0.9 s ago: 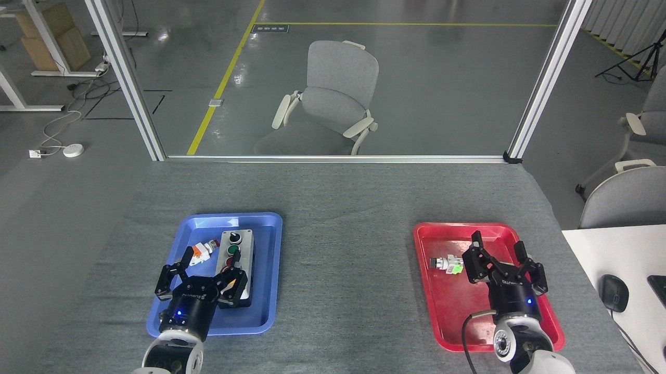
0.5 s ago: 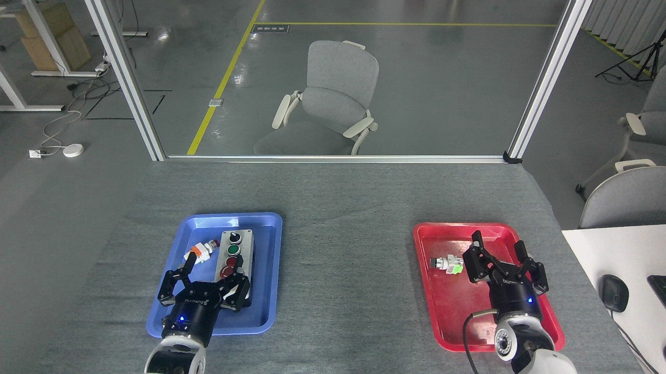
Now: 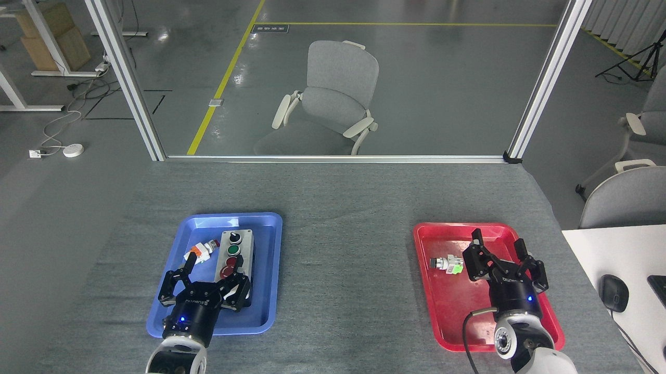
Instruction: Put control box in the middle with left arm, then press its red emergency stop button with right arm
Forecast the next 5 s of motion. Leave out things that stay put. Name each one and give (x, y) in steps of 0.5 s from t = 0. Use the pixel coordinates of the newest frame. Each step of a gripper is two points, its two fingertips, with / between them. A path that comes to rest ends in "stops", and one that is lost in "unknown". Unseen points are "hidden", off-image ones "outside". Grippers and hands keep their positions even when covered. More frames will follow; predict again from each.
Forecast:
grey control box with buttons: (234, 267) (234, 267) (234, 267) (236, 265) (242, 253) (283, 243) (358, 267) (369, 294) (362, 293) stops
robot's left gripper: (196, 255)/(239, 257) (202, 265)/(243, 267) (211, 280)/(251, 281) (220, 280)/(258, 279) (225, 274)/(256, 271) (275, 253)/(308, 254) (346, 278)/(379, 289) (353, 302)/(384, 317) (341, 301)/(371, 315) (324, 288)/(364, 303) (200, 247)/(243, 252)
robot's right gripper: (515, 240)/(477, 232) (515, 240)/(476, 231) (514, 240)/(476, 231) (513, 238)/(475, 229) (513, 238)/(476, 229) (515, 238)/(476, 229) (515, 238)/(478, 229) (516, 238)/(479, 229) (526, 238)/(490, 226) (523, 242)/(487, 229) (481, 221)/(463, 222)

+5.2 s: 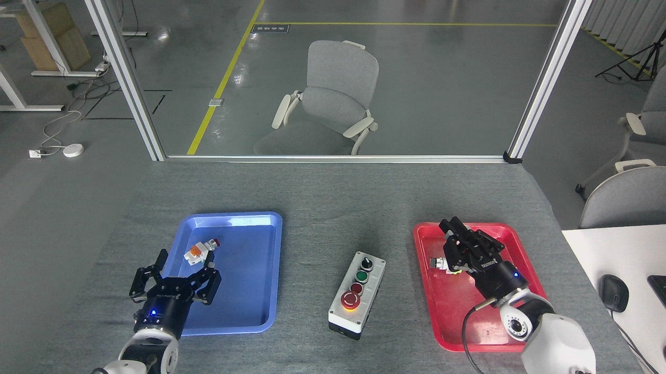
robot's left gripper: (165, 253)/(208, 253) (145, 265)/(187, 262) (175, 251)/(214, 251) (185, 241)/(226, 243) (186, 256)/(226, 257) stops
robot's right gripper: (447, 220)/(439, 223) (367, 255)/(367, 255) (353, 280)/(353, 280) (351, 290)/(351, 290) (351, 296)/(351, 296) (410, 221)/(399, 223) (487, 239)/(452, 232) (530, 268)/(493, 254) (512, 263)/(475, 252) (493, 254)/(456, 247) (497, 251)/(458, 248)

